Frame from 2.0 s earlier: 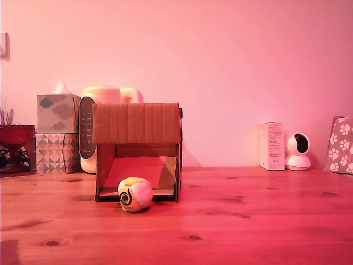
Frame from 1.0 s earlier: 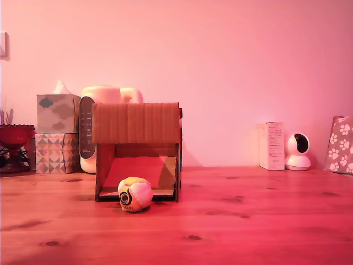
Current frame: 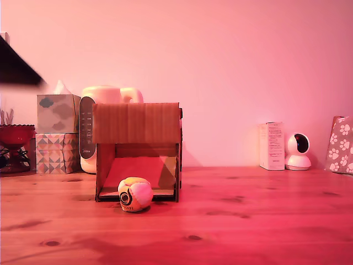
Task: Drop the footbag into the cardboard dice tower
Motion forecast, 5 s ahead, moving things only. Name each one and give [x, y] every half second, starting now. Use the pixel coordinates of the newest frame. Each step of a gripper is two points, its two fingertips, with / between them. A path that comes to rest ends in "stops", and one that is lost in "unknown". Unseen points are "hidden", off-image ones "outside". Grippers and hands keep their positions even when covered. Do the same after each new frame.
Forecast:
multicolored footbag: [136, 194] [136, 194] [136, 194] [136, 194] [136, 194] [137, 180] [136, 153] [130, 84] [135, 46] [145, 75] [146, 85]
gripper: [48, 86]/[48, 86] [92, 142]/[93, 141] [96, 156]/[119, 146] [106, 164]/[139, 160] [119, 179]/[151, 177] [132, 198]/[146, 197] [139, 156]/[145, 155] [126, 68]/[132, 65] [137, 38]/[143, 35] [147, 77]/[152, 75] [146, 84]/[157, 79]

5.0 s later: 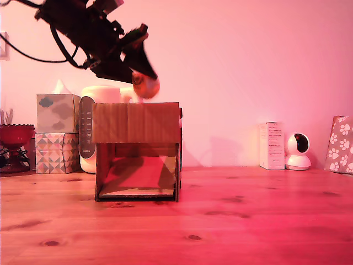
multicolored footbag: [146, 85] [125, 194] [125, 194] [125, 194] [125, 194] [125, 194] [125, 194] [125, 194] [125, 194] [122, 180] [114, 143]
gripper: [146, 84]/[157, 79] [132, 69]/[150, 59] [134, 61]/[135, 60] [110, 84]/[110, 84] [79, 119]/[79, 119] [82, 127]/[82, 127] [95, 154]/[104, 152] [93, 172]/[124, 168] [109, 190]/[141, 189] [124, 196]/[132, 196] [117, 161]/[121, 160]

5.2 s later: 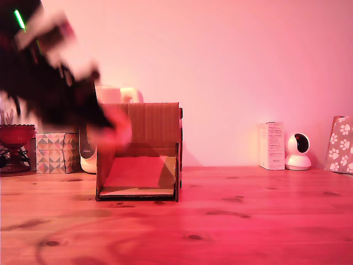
multicolored footbag: [111, 128] [117, 46] [136, 64] [144, 117] [138, 180] [138, 194] stops
gripper: [113, 130]/[118, 128] [115, 53]/[119, 51] [141, 62]/[145, 60] [146, 98]/[150, 97] [139, 87]/[160, 79] [144, 73]/[146, 72] [121, 78]/[121, 78] [95, 105]/[95, 105] [99, 128]/[99, 128] [119, 157]/[135, 150] [114, 175]/[148, 170]

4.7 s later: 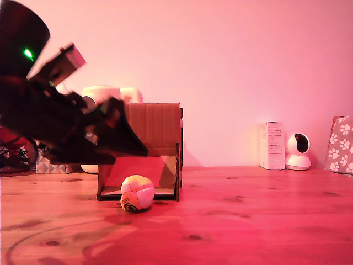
multicolored footbag: [138, 194] [138, 194] [136, 194] [135, 178] [130, 110] [125, 43] [132, 57] [136, 111] [116, 182] [113, 194] [113, 194]
gripper: [118, 160]/[147, 151] [116, 192]/[150, 188] [134, 193]/[154, 191] [144, 188]/[148, 187] [134, 106]/[138, 104] [128, 44]/[132, 42] [141, 63]/[144, 62] [144, 94]/[148, 92] [128, 86]/[151, 79] [132, 72]/[133, 72] [119, 62]/[119, 62]

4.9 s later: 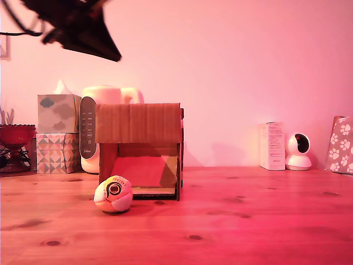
multicolored footbag: [113, 194] [113, 194] [113, 194] [113, 194] [113, 194] [113, 194] [112, 195] [107, 165] [104, 108] [106, 66] [103, 196]
gripper: [124, 61]/[124, 61] [94, 94]/[95, 94] [77, 117]/[77, 117] [87, 148]/[95, 145] [93, 158]/[123, 149] [95, 190]/[126, 186] [106, 196]/[127, 193] [109, 177]/[117, 175] [105, 111]/[111, 108] [107, 59]/[113, 56] [131, 44]/[137, 41]

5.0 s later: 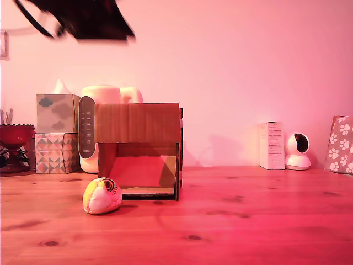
gripper: [131, 44]/[137, 41] [133, 44]/[139, 41] [124, 50]/[127, 47] [119, 57]/[122, 55] [120, 56]/[123, 54] [109, 66]/[109, 66] [74, 106]/[74, 106] [66, 145]/[68, 145] [62, 154]/[94, 147] [70, 179]/[104, 175] [91, 195]/[123, 193]

